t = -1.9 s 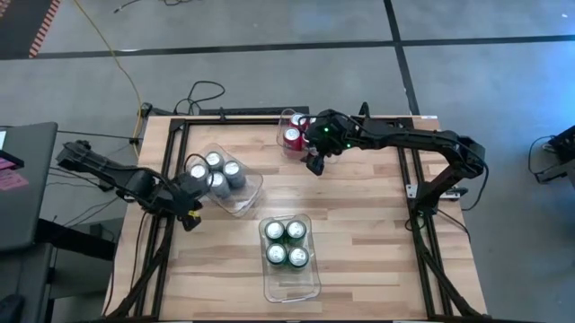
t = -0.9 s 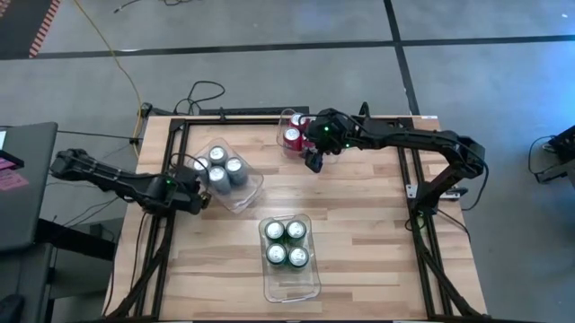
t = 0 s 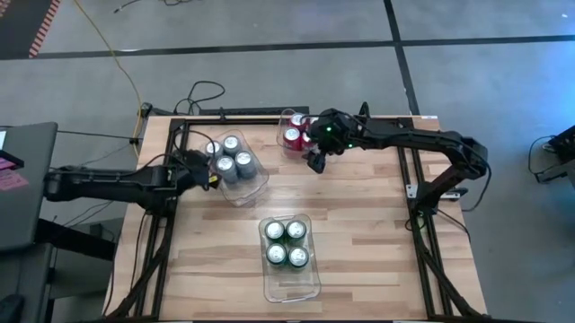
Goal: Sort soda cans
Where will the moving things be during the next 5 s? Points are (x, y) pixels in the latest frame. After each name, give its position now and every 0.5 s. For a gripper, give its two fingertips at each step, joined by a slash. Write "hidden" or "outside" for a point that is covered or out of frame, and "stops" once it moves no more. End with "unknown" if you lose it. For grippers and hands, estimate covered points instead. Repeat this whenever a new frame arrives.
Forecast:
clear tray of red cans: (311, 135) (311, 135) (311, 135) (310, 135) (306, 140) (297, 151) (289, 159) stops
robot's left gripper: (209, 158)/(210, 158) (208, 157)/(208, 157) (209, 158)/(209, 158) (211, 159)/(211, 159) (212, 161)/(212, 161) (213, 164)/(213, 164) (220, 178)/(220, 178) (202, 181)/(202, 181) (198, 175)/(198, 175) (207, 163)/(207, 163) (216, 160)/(216, 160)
robot's right gripper: (301, 157)/(308, 143) (328, 132)/(341, 120) (349, 104)/(365, 97) (343, 109)/(357, 104) (340, 128)/(352, 121) (334, 149)/(345, 141) (318, 169)/(327, 158) (320, 149)/(331, 138) (324, 138)/(336, 127) (323, 143)/(334, 131) (323, 143)/(335, 131)

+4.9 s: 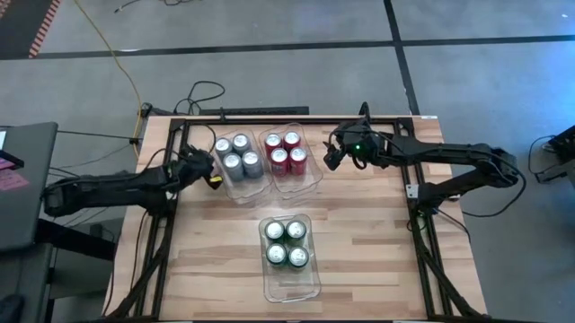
clear tray of silver cans: (242, 166) (246, 165) (251, 162) (253, 160) (253, 160) (251, 159) (249, 159) (248, 159) stops
robot's left gripper: (214, 159)/(214, 159) (220, 156)/(220, 156) (226, 150)/(226, 150) (228, 146)/(228, 146) (220, 145)/(220, 145) (221, 145)/(221, 145) (235, 175)/(235, 175) (239, 200)/(239, 200) (240, 190)/(240, 190) (238, 188)/(238, 188) (231, 178)/(231, 178)
robot's right gripper: (323, 143)/(335, 131) (329, 140)/(341, 129) (337, 154)/(348, 143) (344, 180)/(354, 169) (327, 183)/(336, 172) (318, 181)/(327, 171) (325, 185)/(333, 174) (328, 192)/(335, 180) (329, 193)/(336, 181) (336, 166)/(349, 158) (319, 172)/(329, 164)

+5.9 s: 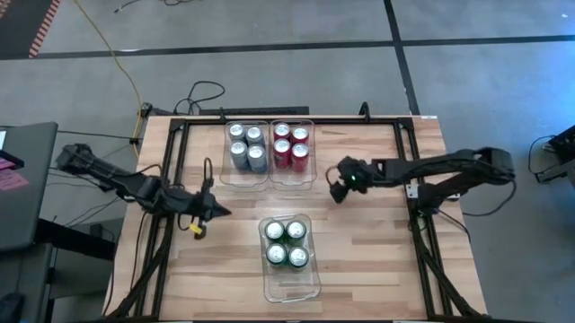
clear tray of green cans: (289, 257) (289, 257) (289, 257) (306, 250) (318, 247) (328, 247) (333, 248) (333, 248) (333, 246) (333, 243) (333, 239)
robot's left gripper: (231, 211)/(231, 211) (245, 243)/(245, 243) (262, 256)/(262, 256) (280, 249)/(280, 249) (291, 235)/(291, 235) (306, 234)/(306, 234) (296, 238)/(296, 238) (297, 258)/(297, 258) (301, 255)/(301, 255) (306, 245)/(306, 245) (311, 231)/(311, 231)
robot's right gripper: (328, 185)/(338, 176) (338, 224)/(345, 213) (343, 242)/(349, 229) (350, 242)/(358, 231) (358, 233)/(368, 223) (358, 233)/(368, 223) (370, 256)/(379, 245) (358, 254)/(369, 245) (357, 256)/(365, 249) (358, 250)/(358, 250) (356, 236)/(356, 236)

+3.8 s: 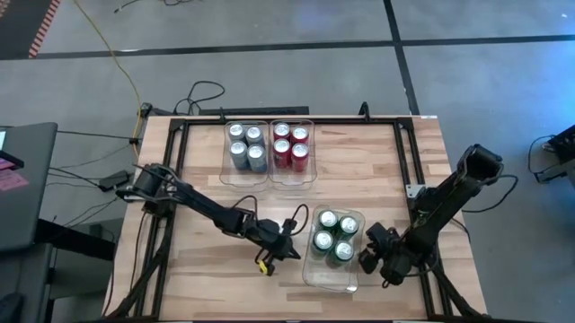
clear tray of green cans: (333, 248) (333, 244) (333, 241) (333, 237) (334, 234) (336, 230) stops
robot's left gripper: (300, 259)/(300, 259) (304, 253)/(304, 253) (309, 237)/(309, 237) (312, 222)/(312, 222) (313, 213)/(313, 213) (304, 224)/(304, 224) (297, 238)/(297, 238) (296, 237)/(296, 237) (296, 237)/(296, 237) (290, 232)/(290, 232) (273, 235)/(273, 235)
robot's right gripper: (357, 256)/(367, 246) (359, 255)/(361, 253) (358, 242)/(358, 241) (357, 226)/(357, 226) (365, 206)/(365, 206) (365, 225)/(365, 225) (343, 262)/(343, 262) (339, 251)/(339, 251) (344, 241)/(344, 241) (351, 282)/(351, 282) (343, 291)/(343, 291)

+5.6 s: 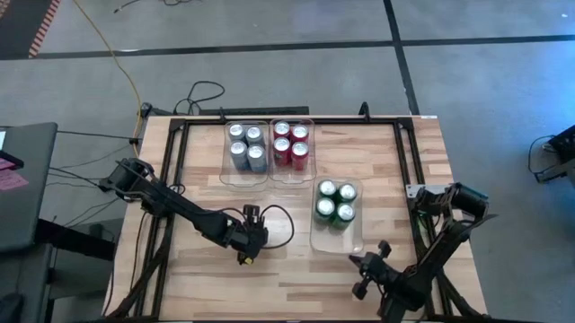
clear tray of green cans: (337, 214) (337, 214) (337, 213) (341, 212) (345, 207) (344, 200) (343, 188) (340, 172) (340, 164) (340, 158) (339, 151)
robot's left gripper: (264, 232)/(264, 232) (274, 235)/(274, 235) (301, 222)/(301, 222) (315, 218)/(315, 218) (312, 214)/(312, 214) (299, 208)/(299, 208) (276, 200)/(276, 200) (268, 201)/(268, 201) stops
robot's right gripper: (348, 258)/(348, 258) (343, 263)/(343, 263) (343, 264)/(343, 264) (344, 265)/(344, 265) (346, 260)/(346, 260) (350, 241)/(350, 241) (350, 222)/(350, 222) (346, 203)/(346, 203) (351, 195)/(351, 195) (347, 187)/(347, 187) (343, 180)/(343, 180)

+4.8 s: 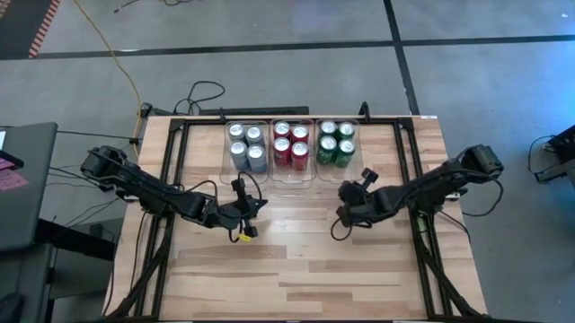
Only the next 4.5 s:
robot's left gripper: (268, 201)/(268, 201) (265, 198)/(265, 198) (252, 184)/(252, 184) (240, 179)/(240, 179) (247, 172)/(247, 172) (258, 169)/(258, 169) (256, 160)/(256, 160) (256, 162)/(256, 162) (262, 160)/(262, 160) (239, 160)/(239, 160)
robot's right gripper: (344, 182)/(344, 182) (343, 186)/(343, 186) (344, 185)/(346, 182) (326, 184)/(326, 184) (320, 169)/(320, 169) (319, 167)/(319, 167) (319, 167)/(319, 166) (319, 167)/(319, 167) (322, 167)/(322, 167) (351, 177)/(351, 177)

